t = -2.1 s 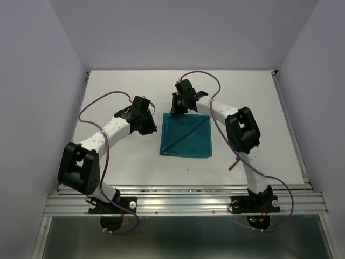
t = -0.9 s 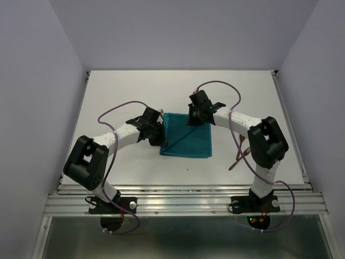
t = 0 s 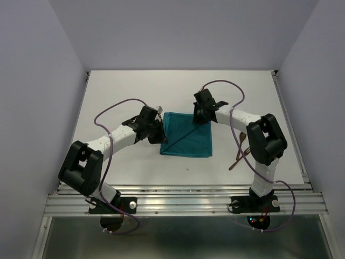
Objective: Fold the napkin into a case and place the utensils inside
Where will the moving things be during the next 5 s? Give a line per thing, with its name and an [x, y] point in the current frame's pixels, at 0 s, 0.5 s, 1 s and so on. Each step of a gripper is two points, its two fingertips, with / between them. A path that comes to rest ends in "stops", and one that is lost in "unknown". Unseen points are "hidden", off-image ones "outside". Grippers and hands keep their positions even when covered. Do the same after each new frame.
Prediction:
robot's left gripper: [167, 142]/[167, 142] [163, 149]/[163, 149] [165, 150]/[165, 150] [168, 140]/[168, 140] [169, 143]/[169, 143] [170, 145]/[170, 145] [178, 131]/[178, 131] [180, 136]/[180, 136] [179, 131]/[179, 131] [171, 137]/[171, 137] [168, 148]/[168, 148]
robot's right gripper: [193, 121]/[195, 121] [205, 118]/[206, 118] [205, 117]/[207, 118] [205, 115]/[207, 115] [204, 111]/[206, 112] [197, 122]/[199, 123] [194, 120]/[196, 120] [194, 125]/[195, 125] [190, 127]/[191, 127] [190, 127]/[191, 127] [183, 131]/[184, 131]

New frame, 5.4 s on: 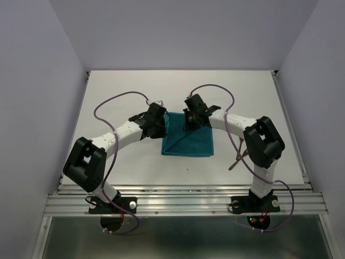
teal cloth napkin: [188, 135] [188, 135] [192, 135] [196, 134] stops
robot's left gripper: [163, 135]/[163, 135] [160, 135]/[160, 135] [170, 147]/[170, 147] [181, 154]/[181, 154] [152, 137]/[158, 135] [148, 138]/[155, 135] [148, 138]/[155, 136] [148, 138]/[155, 136] [148, 138]/[155, 135] [149, 138]/[157, 135] [157, 131]/[167, 126]
robot's right gripper: [183, 129]/[185, 129] [183, 133]/[184, 133] [187, 130]/[189, 130] [196, 120]/[198, 120] [182, 117]/[186, 117] [170, 121]/[178, 119] [171, 120]/[175, 120] [171, 121]/[171, 121] [167, 122]/[171, 121] [173, 115]/[177, 114] [185, 129]/[189, 129]

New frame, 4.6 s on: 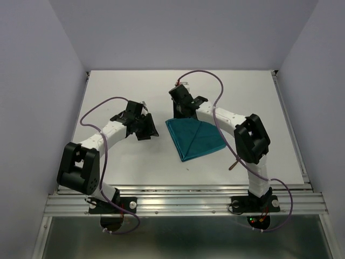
robot's left gripper: [150, 138]/[159, 135] [156, 130]/[166, 126] [145, 125]/[154, 119] [145, 129]/[154, 123] [155, 133]/[167, 124] [162, 135]/[174, 128] [167, 132]/[175, 126] [169, 130]/[174, 126] [171, 129]/[171, 129] [170, 130]/[170, 130] [169, 127]/[169, 127]
robot's right gripper: [175, 114]/[179, 114] [181, 131]/[187, 130] [175, 149]/[181, 145] [178, 147]/[179, 147] [180, 147]/[180, 147] [179, 143]/[179, 143] [179, 142]/[179, 142] [179, 142]/[179, 142] [177, 146]/[184, 143] [175, 147]/[186, 142] [172, 149]/[182, 144]

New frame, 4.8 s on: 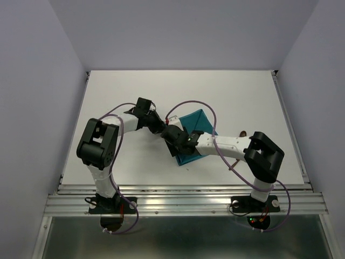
teal cloth napkin: [191, 137] [190, 137] [189, 138] [189, 138] [190, 138] [181, 137] [149, 129] [134, 125] [141, 131] [148, 136] [156, 137]
robot's left gripper: [169, 130]/[169, 130] [169, 128]/[169, 128] [169, 128]/[169, 128] [169, 128]/[169, 128] [169, 128]/[169, 128] [167, 126]/[167, 126] [137, 106]/[137, 106] [91, 84]/[91, 84] [138, 113]/[138, 113] [161, 118]/[161, 118] [172, 120]/[172, 120]
robot's right gripper: [174, 148]/[184, 143] [171, 152]/[181, 146] [171, 154]/[178, 151] [172, 152]/[178, 149] [173, 152]/[174, 151] [170, 150]/[170, 150] [138, 132]/[138, 132] [106, 120]/[106, 120] [150, 138]/[150, 138] [168, 143]/[168, 143] [176, 145]/[176, 145]

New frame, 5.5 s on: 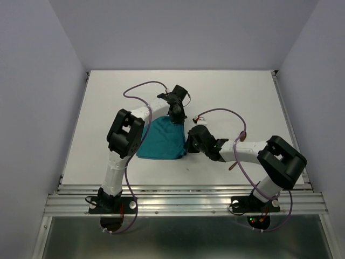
teal cloth napkin: [163, 138] [166, 138] [168, 139] stops
robot's left gripper: [181, 122]/[181, 122] [184, 123]/[186, 122] [186, 113]/[192, 112] [185, 110]/[192, 109] [157, 101]/[164, 98] [154, 124]/[161, 122] [156, 124]/[162, 122] [156, 124]/[162, 122] [156, 124]/[162, 123] [157, 126]/[163, 124] [159, 120]/[159, 120]
robot's right gripper: [183, 147]/[183, 147] [186, 149]/[187, 149] [190, 154]/[196, 153] [197, 136]/[205, 137] [190, 126]/[198, 128] [193, 125]/[193, 125] [191, 124]/[199, 124] [192, 149]/[200, 149] [190, 159]/[194, 159] [190, 158]/[196, 158] [190, 143]/[190, 143]

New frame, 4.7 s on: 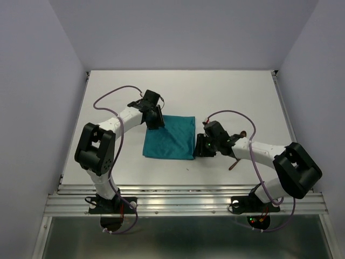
teal cloth napkin: [170, 138] [170, 137] [170, 137] [175, 146] [175, 146] [175, 146] [175, 146] [175, 146] [175, 146] [173, 145] [183, 151]
robot's left gripper: [158, 128]/[164, 126] [157, 115]/[157, 115] [159, 117]/[159, 117] [157, 131]/[157, 131] [146, 123]/[154, 120] [146, 132]/[157, 128] [136, 122]/[149, 116] [104, 119]/[115, 108] [107, 123]/[118, 112] [110, 127]/[121, 116] [128, 134]/[140, 123]
robot's right gripper: [192, 155]/[198, 155] [189, 146]/[189, 146] [190, 148]/[190, 148] [198, 150]/[198, 150] [195, 140]/[195, 140] [189, 136]/[189, 136] [173, 130]/[176, 129] [146, 131]/[156, 127] [147, 132]/[158, 127] [150, 130]/[150, 130] [156, 135]/[156, 135]

